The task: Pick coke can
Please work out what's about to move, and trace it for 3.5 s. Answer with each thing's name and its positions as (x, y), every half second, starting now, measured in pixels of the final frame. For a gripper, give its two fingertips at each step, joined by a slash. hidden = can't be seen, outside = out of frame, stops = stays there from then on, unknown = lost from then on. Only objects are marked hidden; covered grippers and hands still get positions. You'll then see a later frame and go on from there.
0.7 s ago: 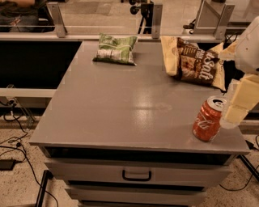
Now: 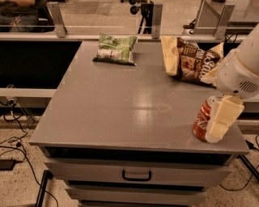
red coke can: (210, 119) (210, 119) (210, 119) (210, 119) (210, 119) (211, 112) (212, 105) (213, 100)
robot gripper: (210, 139)/(202, 80) (207, 143)/(197, 85) (210, 142)/(203, 85) (213, 139)/(209, 84) (210, 135)/(206, 89) (210, 125)/(207, 87) (210, 115)/(208, 85) (210, 108)/(208, 84)

